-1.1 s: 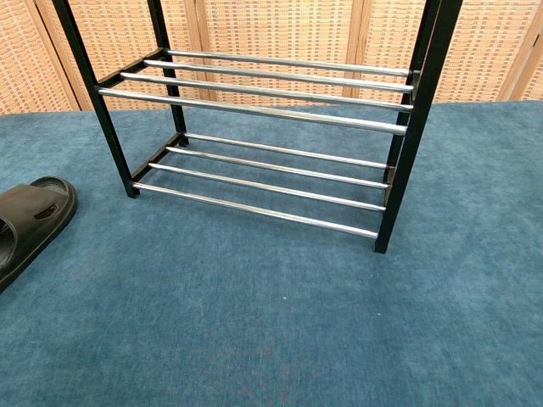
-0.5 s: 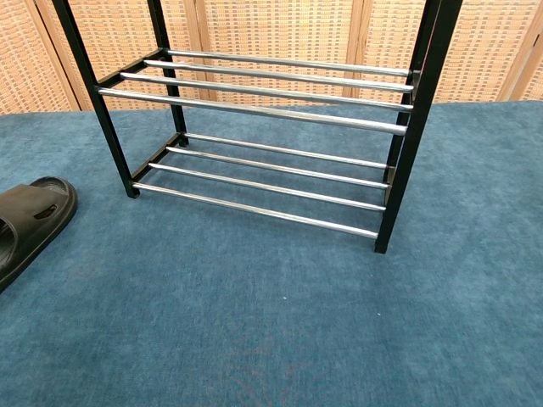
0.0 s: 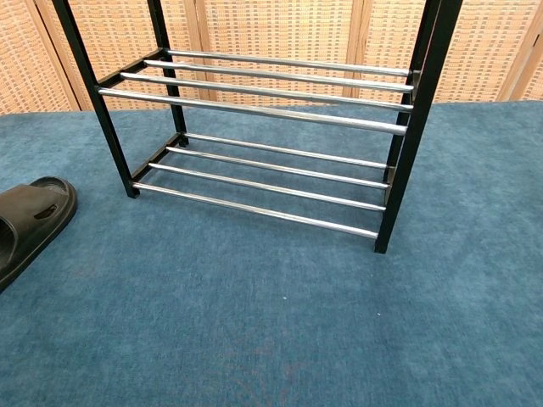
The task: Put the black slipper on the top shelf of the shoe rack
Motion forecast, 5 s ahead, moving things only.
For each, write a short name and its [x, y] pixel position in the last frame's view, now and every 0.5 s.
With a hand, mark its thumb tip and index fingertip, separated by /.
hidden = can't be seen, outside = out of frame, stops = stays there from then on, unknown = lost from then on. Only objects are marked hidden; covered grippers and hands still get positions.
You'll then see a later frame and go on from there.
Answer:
black slipper: [27, 229] [27, 229] [48, 256] [53, 260] [53, 260] [53, 260] [53, 259] [55, 254] [58, 240] [64, 186] [76, 94]
black five-fingered robot hand: outside [0, 212]/[35, 165] [4, 229]/[90, 188] [19, 235]/[83, 157] outside outside outside [0, 256]/[12, 227] [0, 265]/[12, 226] outside outside

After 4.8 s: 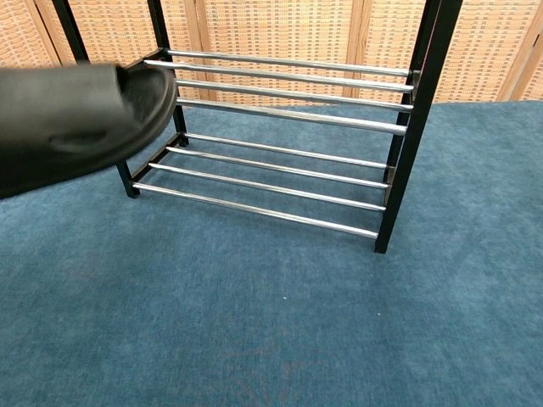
black slipper: [71, 125] [83, 47] [117, 47] [163, 33] [167, 38] [167, 49] [180, 58] [188, 65] stops
black five-fingered robot hand: outside [36, 93]/[39, 29] [96, 73]/[92, 28] [155, 49]/[137, 14] [165, 55]/[142, 26] [164, 62]/[139, 34] [169, 56]/[135, 22] [172, 50]/[135, 9] [175, 47]/[149, 6] [141, 66]/[155, 8] outside

